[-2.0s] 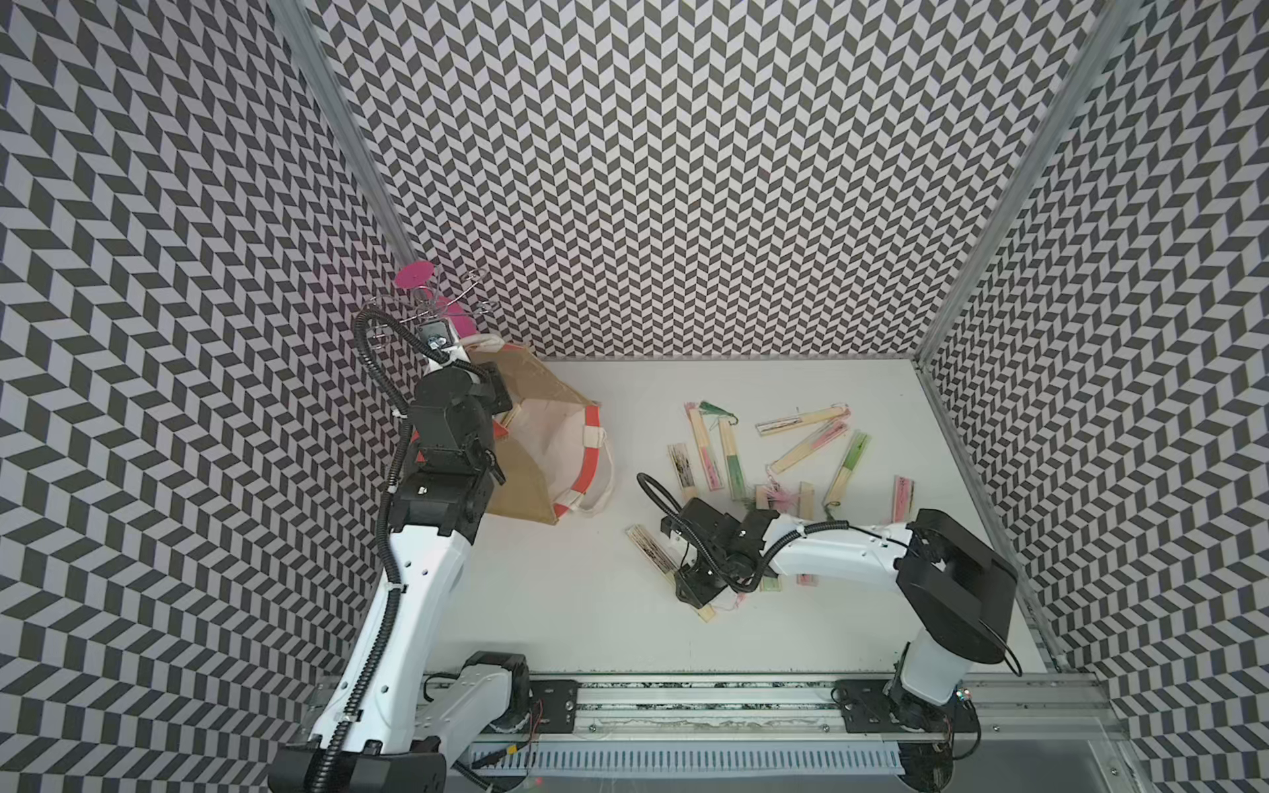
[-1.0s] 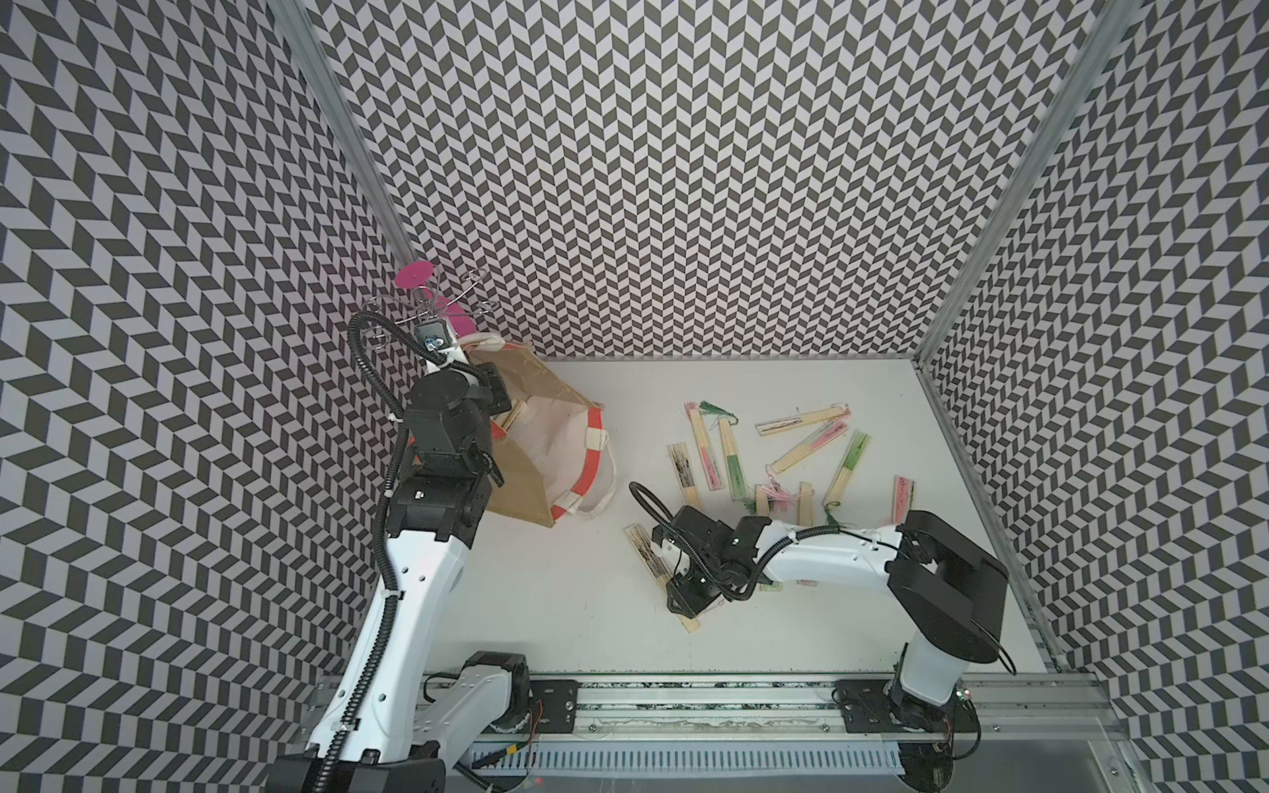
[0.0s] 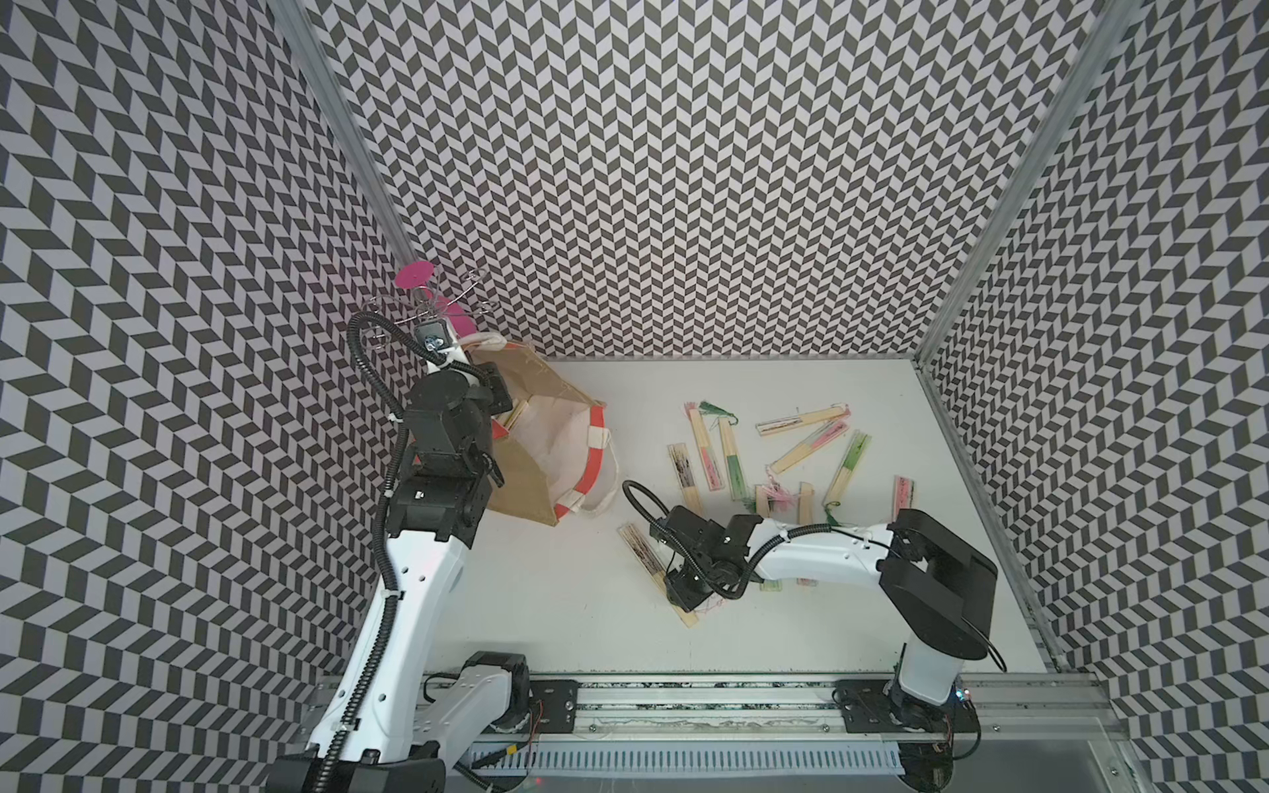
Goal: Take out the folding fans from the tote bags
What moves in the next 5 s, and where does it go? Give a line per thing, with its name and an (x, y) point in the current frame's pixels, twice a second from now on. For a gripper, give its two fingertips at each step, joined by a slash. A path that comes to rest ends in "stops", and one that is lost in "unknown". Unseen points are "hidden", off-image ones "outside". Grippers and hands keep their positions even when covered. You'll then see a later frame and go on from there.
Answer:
grey bamboo fan with pink tassel: (658, 573) (658, 573) (657, 572) (658, 569) (680, 559) (676, 553) (674, 553) (675, 550) (685, 542) (682, 535) (680, 529)
robot's right gripper: (670, 601)/(684, 589) (670, 594)/(684, 585) (669, 601)/(679, 593) (675, 587)/(679, 584) (686, 584)/(702, 573) (691, 582)/(708, 574) (686, 595)/(699, 588) (681, 579)/(690, 574) (705, 572)/(709, 570) (691, 563)/(703, 555) (676, 542)/(692, 534)

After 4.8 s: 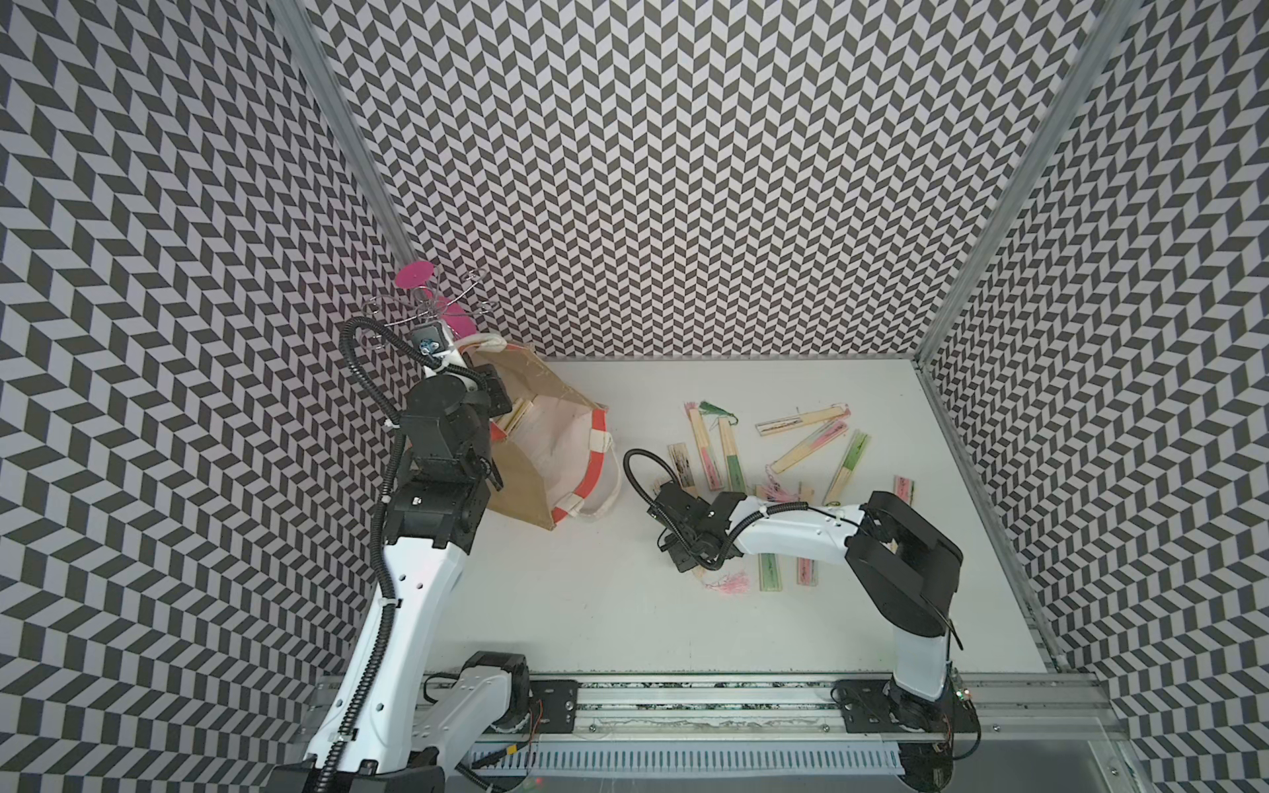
burlap tote bag with red trim: (535, 436) (535, 436) (535, 436) (537, 438) (537, 438) (537, 438) (537, 438) (537, 438) (554, 436) (580, 434) (598, 425)
grey bamboo fan with pink tassel: (680, 531) (679, 526) (677, 523) (670, 523) (662, 525) stops
grey bamboo fan with pink tassel: (506, 420) (506, 420) (506, 420) (506, 420) (506, 420) (506, 420) (506, 420) (506, 420) (537, 417) (569, 418) (577, 411)
robot's left gripper: (464, 357)/(465, 356) (464, 357)/(465, 357) (464, 357)/(465, 357) (465, 359)/(466, 359) (465, 359)/(466, 359) (465, 360)/(466, 359) (466, 360)/(466, 360) (465, 360)/(466, 360) (498, 353)/(498, 353) (538, 346)/(538, 346) (548, 346)/(549, 346)
robot's right gripper: (682, 551)/(697, 543) (671, 531)/(679, 528) (676, 530)/(680, 529) (665, 535)/(677, 530) (653, 518)/(665, 513) (651, 518)/(655, 516) (646, 518)/(659, 517) (651, 497)/(666, 494) (634, 478)/(649, 472) (583, 474)/(596, 468) (574, 457)/(594, 453)

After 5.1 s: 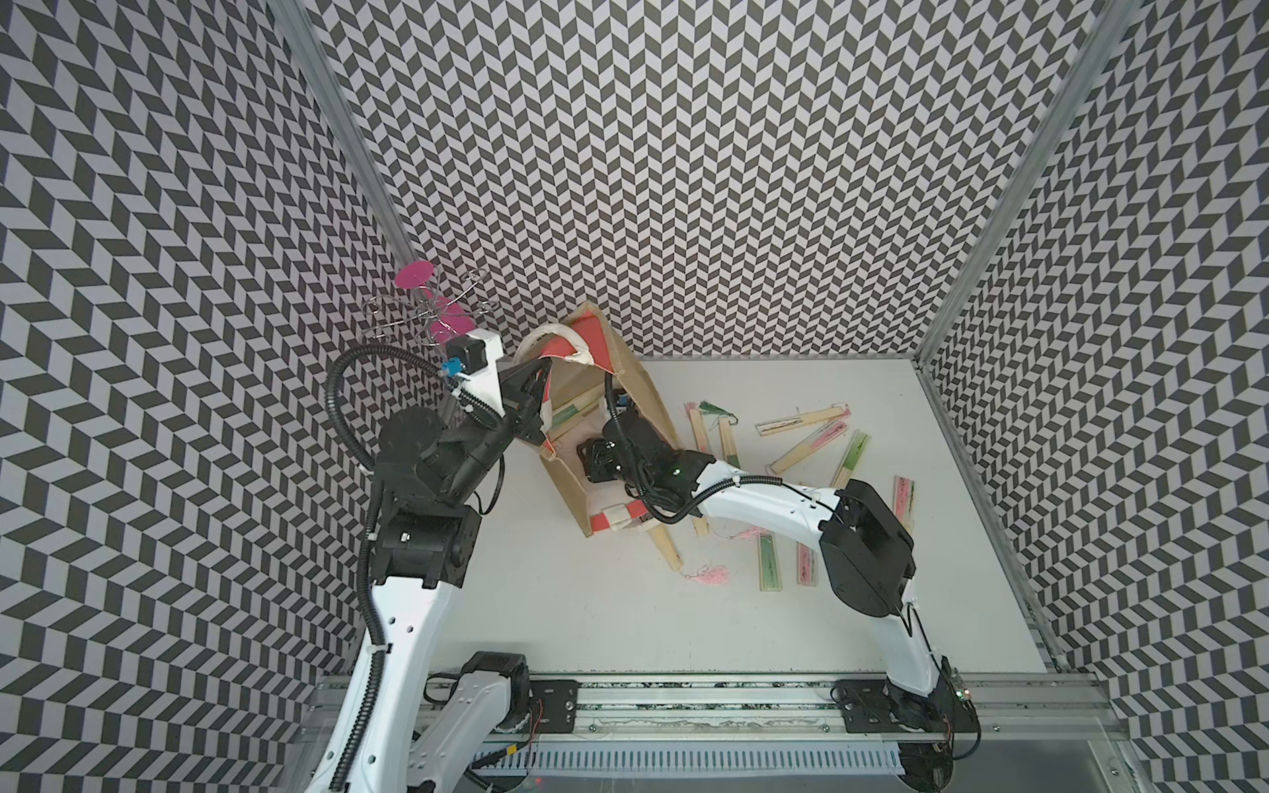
burlap tote bag with red trim: (601, 422) (632, 431) (649, 435) (646, 430) (623, 431) (581, 421) (554, 422) (542, 438) (529, 454) stops
grey bamboo fan with pink tassel: (577, 408) hidden hidden (623, 442) (621, 427) (616, 414) (639, 442) (682, 492) (726, 541) (719, 547) (712, 552)
green bamboo folding fan: (575, 418) hidden hidden hidden hidden (539, 400) (533, 410) (523, 425) (514, 440) stops
robot's left gripper: (549, 358)/(549, 358) (561, 431)/(561, 431) (565, 464)/(566, 464) (564, 462)/(564, 463) (532, 381)/(532, 381) (511, 366)/(512, 366) (500, 367)/(500, 367) (498, 366)/(499, 366) (480, 366)/(481, 366) stops
robot's right gripper: (579, 448)/(599, 446) (610, 438)/(630, 440) (630, 430)/(644, 432) (636, 430)/(642, 431) (610, 434)/(615, 434) (593, 452)/(598, 451) (610, 435)/(614, 433) (678, 479)/(684, 477) (730, 549)/(735, 546) (715, 568)/(727, 559) (705, 569)/(724, 555)

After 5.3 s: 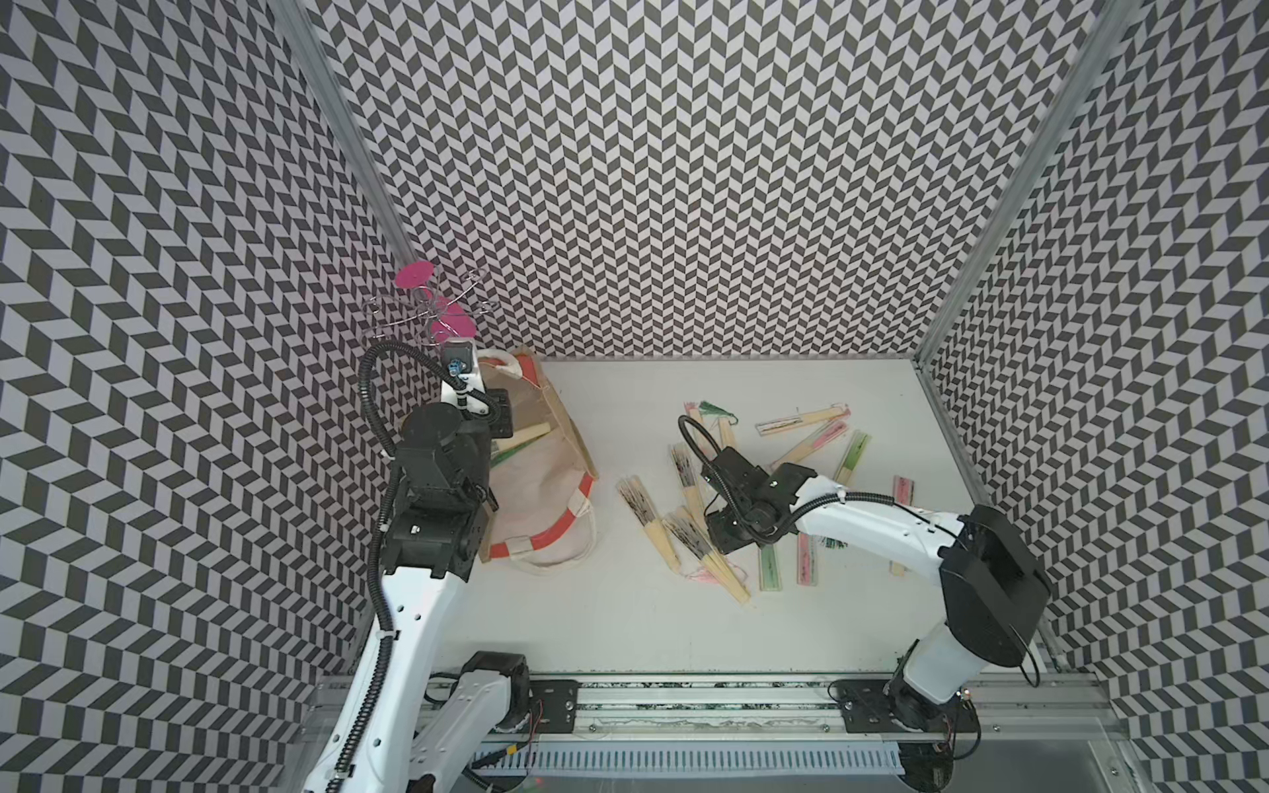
burlap tote bag with red trim: (531, 458) (537, 456) (542, 454) (546, 451) (548, 449) (556, 452) (569, 461) (575, 468) (566, 468) (554, 460) (558, 458)
green bamboo folding fan: (515, 442) (521, 441) (526, 439) (531, 437) (537, 434) (545, 437) (559, 449) (571, 456) (571, 454) hidden hidden
robot's left gripper: (477, 368)/(478, 368) (480, 367)/(481, 367) (481, 367)/(482, 367) (483, 367)/(484, 367) (490, 363)/(491, 363) (507, 362)/(508, 362) (530, 373)/(530, 373) (545, 388)/(546, 388) (559, 410)/(559, 410) (571, 432)/(571, 432) (578, 440)/(578, 440)
robot's right gripper: (710, 544)/(727, 536) (714, 578)/(730, 570) (707, 579)/(714, 575) (698, 570)/(713, 563) (649, 513)/(660, 503) (573, 521)/(582, 510) (548, 496)/(560, 484) (576, 486)/(595, 463) (585, 468)/(603, 439) (581, 440)/(598, 421) (590, 436)/(607, 419)

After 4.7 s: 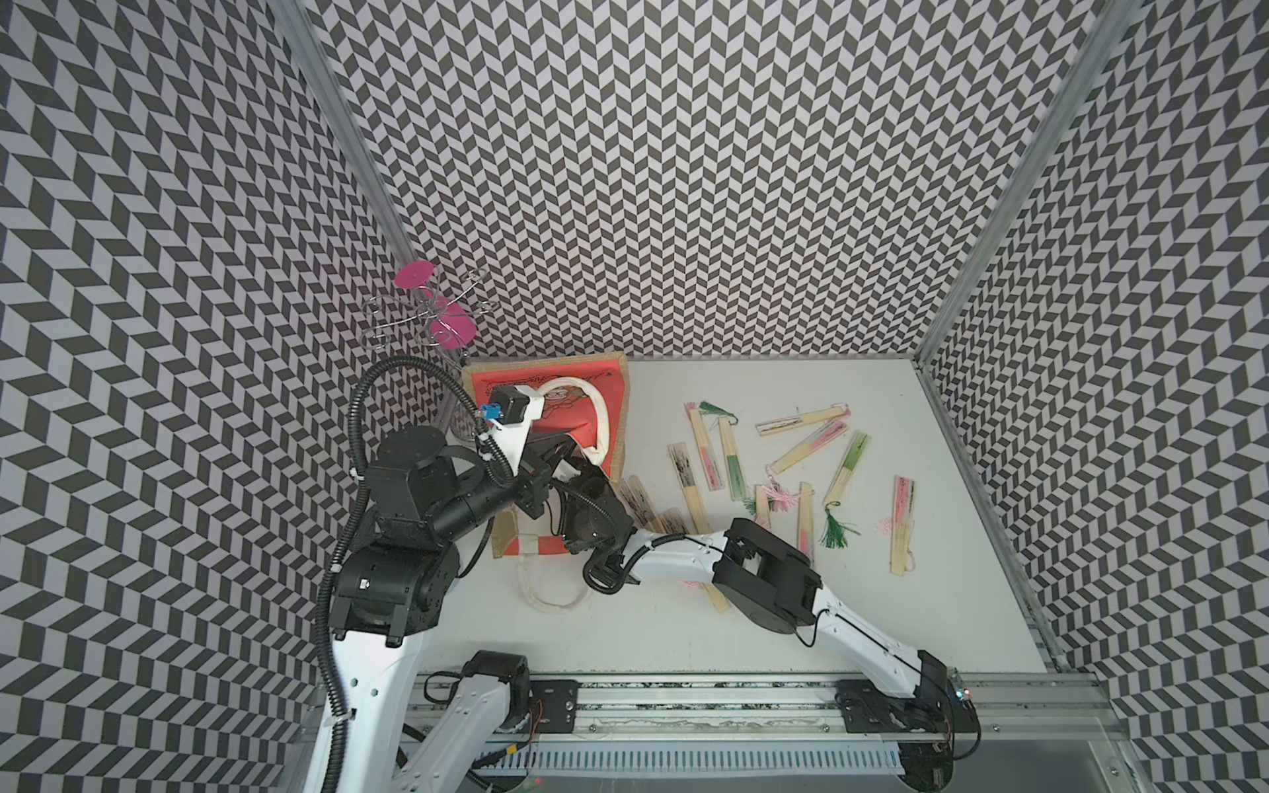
burlap tote bag with red trim: (553, 454) (561, 460) (561, 453) (562, 449) (564, 449) (576, 463) (591, 478) (593, 456) (629, 420) (656, 408) (649, 406)
robot's left gripper: (573, 435)/(574, 436) (574, 429)/(574, 429) (572, 415)/(572, 416) (576, 418)/(576, 418) (572, 413)/(572, 413) (555, 400)/(555, 400) (561, 404)/(562, 404) (557, 406)/(557, 406) (568, 435)/(568, 435) (571, 462)/(572, 462) (562, 450)/(562, 451)
robot's right gripper: (584, 428)/(602, 413) (588, 449)/(602, 429) (588, 440)/(597, 427) (592, 432)/(603, 418) (598, 425)/(599, 423) (602, 431)/(603, 429) (578, 461)/(593, 447) (582, 472)/(602, 465) (596, 428)/(618, 428) (613, 399)/(634, 404) (627, 412)/(646, 420)

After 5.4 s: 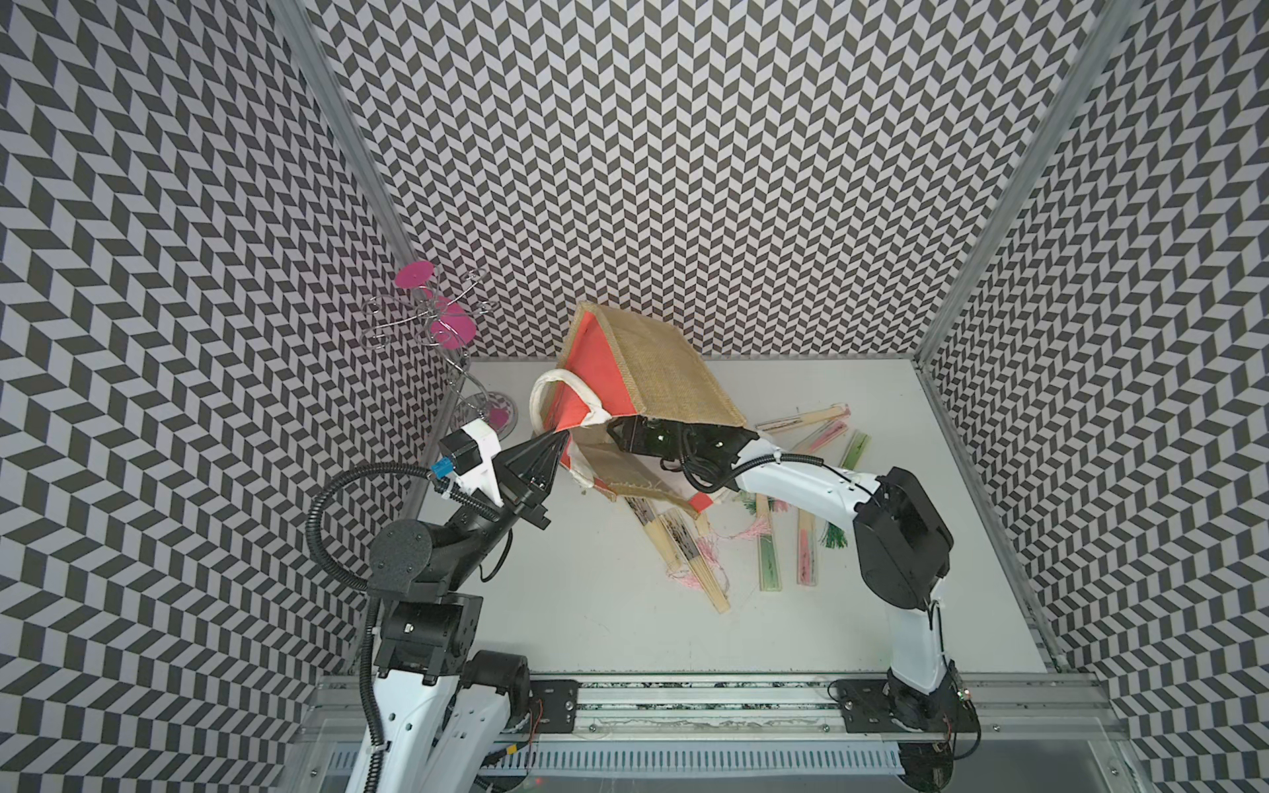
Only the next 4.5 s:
burlap tote bag with red trim: (642, 404) (665, 404) (671, 406) (671, 411) (650, 424) (567, 460) (555, 451) (544, 437) (553, 424) (547, 425)
grey bamboo fan with pink tassel: (652, 523) (652, 523) (652, 523) (652, 523) (652, 524) (647, 529) (639, 536) stops
green bamboo folding fan: hidden hidden hidden hidden (634, 419) (651, 399) (691, 391) (712, 393) (667, 424) (647, 441)
robot's left gripper: (564, 428)/(565, 428) (568, 424)/(568, 424) (583, 460)/(583, 460) (578, 435)/(579, 435) (558, 411)/(558, 411) (537, 403)/(538, 403) (528, 399)/(529, 399) (499, 363)/(500, 363) (497, 344)/(497, 344) (489, 344)/(490, 344)
robot's right gripper: (610, 426)/(628, 429) (643, 417)/(670, 427) (657, 410)/(660, 411) (649, 423)/(650, 423) (614, 453)/(615, 452) (626, 445)/(627, 444) (655, 428)/(657, 427) (699, 438)/(701, 437) (654, 462)/(656, 462) (648, 474)/(651, 473)

